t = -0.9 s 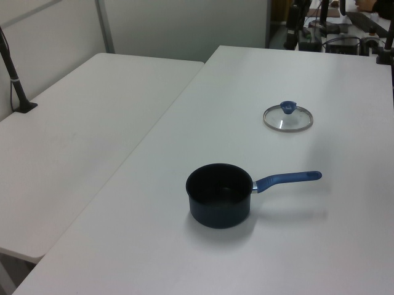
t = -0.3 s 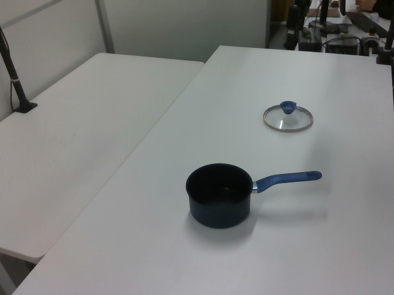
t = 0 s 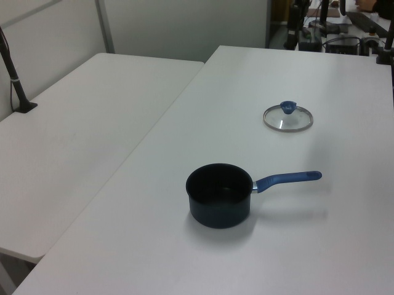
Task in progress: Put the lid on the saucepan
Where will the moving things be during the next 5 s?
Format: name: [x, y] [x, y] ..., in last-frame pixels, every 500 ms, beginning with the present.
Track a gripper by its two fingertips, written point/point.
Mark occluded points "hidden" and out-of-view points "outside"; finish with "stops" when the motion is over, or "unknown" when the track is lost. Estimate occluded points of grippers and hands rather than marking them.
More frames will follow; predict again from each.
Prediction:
glass lid with blue knob: [288, 117] [288, 117] [288, 117] [288, 117] [288, 117] [270, 102] [238, 126] [219, 166] [215, 180] [216, 182] [218, 183]
gripper: [298, 30]/[291, 42] [305, 46]/[309, 59] [294, 88]/[293, 102] [291, 99]/[287, 114] [289, 103]/[287, 113] [277, 84]/[273, 94] [242, 110]/[234, 121] [224, 151]/[214, 163] [221, 161]/[212, 175] [221, 162]/[212, 176] [223, 161]/[212, 178]

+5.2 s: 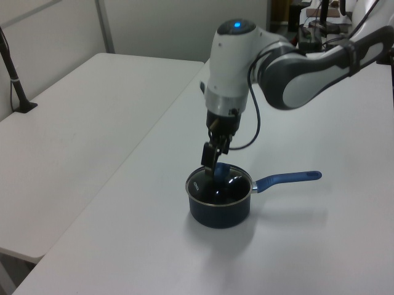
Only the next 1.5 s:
gripper: [223, 153]/[209, 173] [257, 67]/[240, 82] [309, 26]/[292, 37] [305, 24]/[294, 35]

